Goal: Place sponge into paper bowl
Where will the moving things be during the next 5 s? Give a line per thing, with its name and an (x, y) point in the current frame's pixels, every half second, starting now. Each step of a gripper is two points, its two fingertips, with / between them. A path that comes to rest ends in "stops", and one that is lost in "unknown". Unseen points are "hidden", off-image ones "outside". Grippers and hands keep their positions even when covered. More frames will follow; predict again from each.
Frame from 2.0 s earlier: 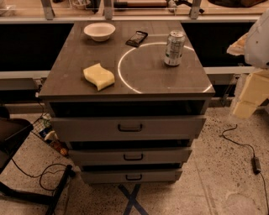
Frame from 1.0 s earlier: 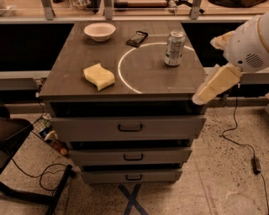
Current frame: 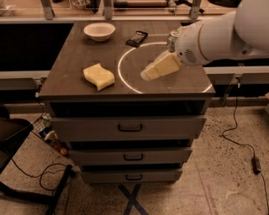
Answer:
yellow sponge: (99, 76) (99, 76) (99, 76) (99, 76) (99, 76) (99, 76) (97, 77) (94, 78) (94, 77) (95, 75) (92, 66)
robot gripper: (143, 76)/(177, 31) (138, 74)/(173, 30) (126, 79)/(161, 36) (109, 86)/(144, 44) (100, 89)/(134, 50) (93, 93)/(127, 57) (90, 93)/(117, 65) (88, 92)/(106, 72) (89, 89)/(101, 74) (90, 86)/(100, 74) (88, 76)/(98, 63)

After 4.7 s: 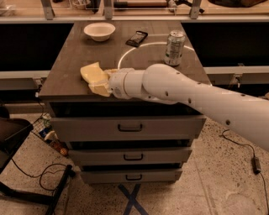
yellow sponge: (95, 75) (91, 59) (87, 41) (90, 37) (94, 33) (96, 32) (98, 30) (96, 25) (96, 24) (98, 26) (97, 26)
robot gripper: (90, 86)/(100, 74) (87, 68)/(96, 57) (83, 47)/(92, 37) (85, 42)/(94, 33) (87, 37)/(95, 29) (89, 35)/(97, 28) (91, 33)/(99, 26) (88, 29)/(97, 21) (87, 29)/(96, 21) (90, 31)/(99, 24) (89, 31)/(98, 24)

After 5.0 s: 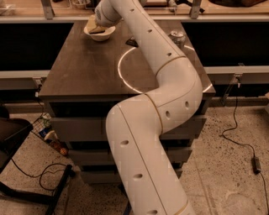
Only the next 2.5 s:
robot gripper: (89, 31)/(98, 24) (89, 31)/(99, 24) (91, 32)/(100, 25) (91, 33)/(100, 26) (90, 34)/(100, 27) (81, 35)/(114, 29)

